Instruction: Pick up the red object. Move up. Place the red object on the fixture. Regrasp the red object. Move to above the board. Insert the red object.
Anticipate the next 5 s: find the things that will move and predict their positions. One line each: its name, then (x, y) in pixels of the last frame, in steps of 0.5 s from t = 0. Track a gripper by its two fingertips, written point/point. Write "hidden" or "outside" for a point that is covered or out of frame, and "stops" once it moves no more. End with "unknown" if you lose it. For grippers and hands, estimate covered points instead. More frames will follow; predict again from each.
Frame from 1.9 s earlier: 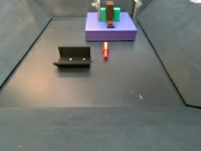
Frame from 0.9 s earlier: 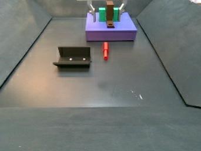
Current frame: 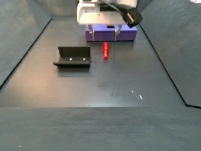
red stepped peg: (106, 50) (106, 50) (106, 50) (105, 49) (106, 49) (106, 48) (106, 40) (100, 37) (91, 33) (87, 32) (85, 35)
gripper: (94, 39)/(113, 39) (94, 44)/(113, 45) (98, 47)/(110, 48) (100, 46)/(108, 47) (101, 45)/(109, 45) (100, 45)/(109, 45) (101, 35)/(109, 36) (95, 34)/(104, 34) (86, 28)/(95, 28) (80, 26)/(91, 26) (80, 27)/(90, 27)

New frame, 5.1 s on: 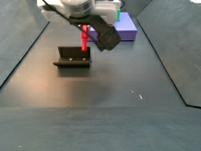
red stepped peg: (84, 36) (80, 43) (81, 47) stops
gripper: (79, 29)/(89, 29) (74, 36)/(84, 37) (76, 40)/(85, 41) (76, 42)/(86, 42) (76, 41)/(86, 42) (70, 41)/(92, 42) (66, 28)/(90, 29) (65, 15)/(90, 13) (67, 13)/(90, 8) (67, 19)/(90, 13) (56, 21)/(80, 18)

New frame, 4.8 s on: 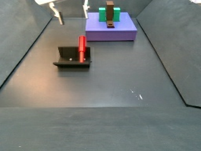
red stepped peg: (82, 48) (82, 48) (82, 48) (82, 48) (82, 48) (82, 48) (82, 48) (82, 48) (84, 48) (86, 48) (87, 48)
gripper: (61, 23)/(84, 18) (52, 20)/(77, 20) (58, 24)/(83, 25) (61, 31)/(85, 33) (68, 35)/(91, 37) (74, 39)/(96, 42) (74, 42)/(96, 44) (74, 44)/(96, 46) (74, 44)/(96, 46) (82, 45)/(91, 46) (82, 45)/(92, 46)

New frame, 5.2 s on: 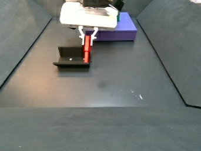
red stepped peg: (87, 48) (87, 45) hidden hidden hidden hidden hidden hidden (108, 2) (109, 7) (111, 11)
gripper: (82, 45)/(92, 46) (82, 44)/(92, 45) (79, 14)/(91, 15) outside outside outside outside outside outside (101, 4)/(110, 5) (105, 7)/(114, 7)

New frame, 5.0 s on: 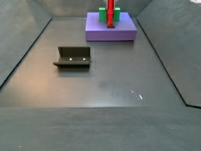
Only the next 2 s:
red stepped peg: (111, 11) (111, 14) (111, 18) (110, 19) (110, 21)
gripper: (105, 7)/(114, 7) (106, 9)/(115, 10) (106, 15)/(115, 15) (106, 15)/(114, 16) (105, 18)/(113, 18)

